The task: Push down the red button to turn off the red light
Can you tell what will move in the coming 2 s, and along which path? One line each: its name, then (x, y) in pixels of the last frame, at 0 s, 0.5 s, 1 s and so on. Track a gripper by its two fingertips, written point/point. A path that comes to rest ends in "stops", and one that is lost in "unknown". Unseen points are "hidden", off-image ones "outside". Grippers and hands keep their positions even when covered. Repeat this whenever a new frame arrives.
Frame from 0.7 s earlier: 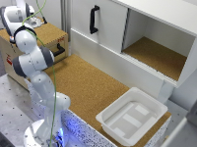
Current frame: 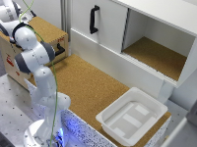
gripper: (17, 23)/(9, 28) (11, 28)/(9, 30) (10, 30)/(10, 30) (10, 31)/(10, 31) (11, 33)/(11, 33)

